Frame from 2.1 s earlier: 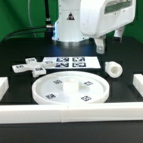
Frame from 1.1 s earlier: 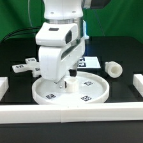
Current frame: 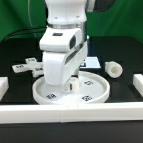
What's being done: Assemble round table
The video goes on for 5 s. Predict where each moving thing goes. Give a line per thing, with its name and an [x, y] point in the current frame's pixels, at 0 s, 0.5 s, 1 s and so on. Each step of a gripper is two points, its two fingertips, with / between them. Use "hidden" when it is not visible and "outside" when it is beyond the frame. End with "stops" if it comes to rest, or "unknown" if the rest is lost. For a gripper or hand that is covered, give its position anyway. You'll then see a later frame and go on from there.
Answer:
white round tabletop: [71, 89] [75, 90] [88, 92] [100, 91] [101, 91] stops
gripper: [68, 90]/[73, 83] [74, 92]/[79, 84] [89, 93]/[91, 85] [99, 93]/[102, 84] [99, 95]/[103, 82] [96, 78]/[105, 68] [100, 67]/[111, 61] [102, 64]/[120, 58] [109, 61]/[131, 58] [109, 62]/[131, 59] [107, 60]/[130, 58]

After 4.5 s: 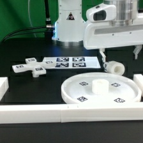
white cylindrical table leg: [114, 68] [114, 68] [114, 68] [114, 68] [114, 68] [114, 68] [114, 66] [115, 56] [116, 51] [120, 51] [121, 52]
gripper: [109, 62]/[131, 59] [107, 60]/[130, 58] [103, 61]/[125, 60] [103, 64]/[124, 63] [104, 70]/[125, 69] [108, 71]/[121, 71] [108, 66]/[122, 65] [107, 52]/[121, 50] [109, 54]/[124, 52] [114, 52]/[130, 49] [113, 51]/[129, 48]

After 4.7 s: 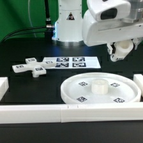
white cylindrical table leg: [121, 50] [121, 53] [120, 56] [114, 57] [109, 58] [105, 61] [101, 63] [103, 63] [104, 63] [103, 64] [103, 67]
gripper: [115, 53]/[131, 50] [113, 49]/[130, 46] [114, 54]/[130, 52] [111, 55]/[127, 54] [101, 54]/[116, 53] [96, 56]/[112, 55] [94, 59]/[110, 58] [98, 58]/[113, 57] [97, 56]/[113, 56] [97, 61]/[112, 60] [97, 63]/[112, 62]

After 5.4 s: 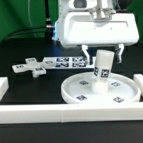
white cylindrical table leg: [103, 67] [103, 67] [103, 67] [103, 67] [104, 66] [104, 66] [103, 67] [102, 67] [100, 67] [100, 67] [101, 68]
gripper: [92, 64]/[115, 63] [92, 56]/[116, 55] [93, 55]/[117, 54] [99, 56]/[122, 52] [98, 58]/[120, 52] [96, 60]/[117, 54] [100, 59]/[113, 55] [99, 59]/[113, 55] [94, 58]/[111, 56] [91, 57]/[108, 57] [92, 57]/[108, 58]

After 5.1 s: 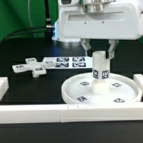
gripper: [93, 57]/[108, 58] [95, 56]/[106, 58] [97, 56]/[107, 58] [93, 56]/[113, 58] [91, 57]/[118, 56] [91, 58]/[119, 55] [92, 60]/[116, 54] [93, 61]/[111, 54] [97, 61]/[106, 56] [105, 62]/[110, 57] [107, 64]/[111, 59]

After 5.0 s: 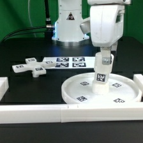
white round tabletop: [101, 91] [97, 91] [94, 91] [92, 91] [91, 90] [91, 90] [91, 90] [91, 91] [91, 92] stops
white cylindrical table leg: [103, 70] [94, 69] [91, 69] [89, 68] [88, 68] [91, 69] [91, 69] [91, 70] [91, 71] stops
gripper: [107, 64]/[111, 59] [102, 63]/[102, 62] [102, 63]/[102, 63] [102, 64]/[102, 61] [103, 65]/[99, 60] [105, 63]/[102, 58] [96, 63]/[95, 58] [93, 64]/[92, 58] [91, 65]/[91, 61] [90, 65]/[92, 61] [87, 64]/[95, 61]

